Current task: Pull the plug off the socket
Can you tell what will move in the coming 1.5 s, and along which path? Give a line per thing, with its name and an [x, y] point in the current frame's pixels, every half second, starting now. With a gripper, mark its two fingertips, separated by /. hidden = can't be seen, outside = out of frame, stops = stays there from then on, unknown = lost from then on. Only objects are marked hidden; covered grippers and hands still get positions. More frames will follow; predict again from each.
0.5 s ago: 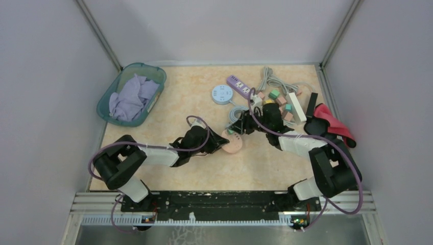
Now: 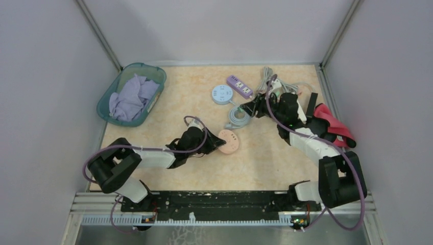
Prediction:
round pink socket: [228, 141] [219, 142] [212, 137] [207, 125]
small green plug: [240, 109] [268, 102] stops
robot's left gripper: [221, 144]/[224, 141] [212, 145]/[215, 143] [203, 137]/[206, 135] [200, 127]/[203, 125]
robot's right gripper: [242, 105]/[247, 103] [266, 97]/[272, 98] [262, 95]/[274, 96] [257, 86]/[272, 83]

